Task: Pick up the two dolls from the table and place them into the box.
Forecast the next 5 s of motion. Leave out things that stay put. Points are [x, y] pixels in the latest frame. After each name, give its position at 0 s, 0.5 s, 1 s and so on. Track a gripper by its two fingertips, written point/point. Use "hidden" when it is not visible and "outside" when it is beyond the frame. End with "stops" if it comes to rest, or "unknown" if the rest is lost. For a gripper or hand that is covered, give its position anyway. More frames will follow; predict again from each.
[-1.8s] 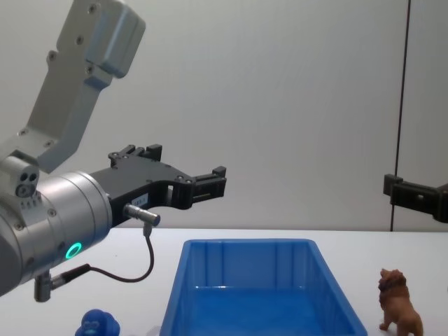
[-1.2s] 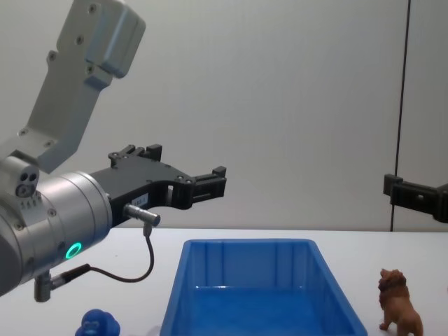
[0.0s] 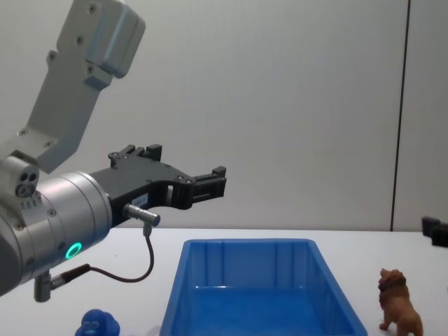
pink toy pig: hidden hidden hidden hidden hidden [442, 250] [407, 204] [333, 225] [282, 309] [249, 335] [249, 335]
right gripper: [426, 228]/[447, 213] outside outside outside outside outside [397, 227]/[420, 216] [323, 227]/[350, 216] [259, 256]/[300, 238] [271, 238]/[326, 220] [329, 237]/[383, 223]

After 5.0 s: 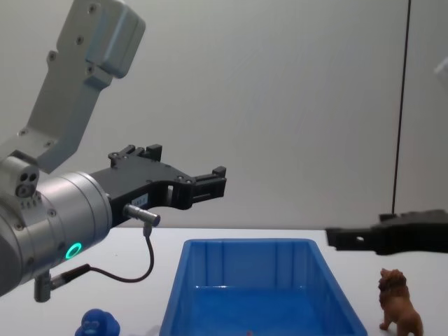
brown toy lion: [399, 304] [399, 304] [399, 304] [396, 301] [393, 297] [382, 266] [347, 207] [296, 225] [261, 294] [250, 303] [250, 303]
left gripper: [221, 179]/[156, 155] [221, 179]/[156, 155] [221, 179]/[156, 155] [221, 179]/[156, 155] [221, 179]/[156, 155] [221, 179]/[156, 155] [221, 179]/[156, 155] [221, 179]/[156, 155] [221, 179]/[156, 155] [221, 179]/[156, 155] [213, 185]/[148, 160]
right gripper: [329, 237]/[383, 223] [371, 269]/[425, 253] [381, 311]/[435, 292] [386, 312]/[427, 297] [390, 314]/[420, 302] [384, 285]/[405, 276] [349, 223]/[370, 215] [303, 208]/[330, 201] [288, 222]/[330, 214] [315, 217]/[370, 204] [341, 221]/[395, 206]

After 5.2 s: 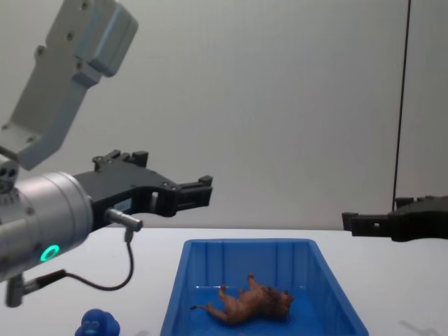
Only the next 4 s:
blue toy gorilla: [97, 327] [97, 327] [97, 327] [97, 327] [98, 327] [100, 323] [102, 296] [143, 246] [180, 207]
left gripper: [206, 188]/[142, 162] [168, 226]/[103, 202] [139, 271]/[77, 247] [127, 305]/[70, 281] [124, 329]/[73, 305] [119, 332]/[80, 315] [117, 305]/[85, 290] [157, 255]/[128, 239] [194, 216]/[167, 199]

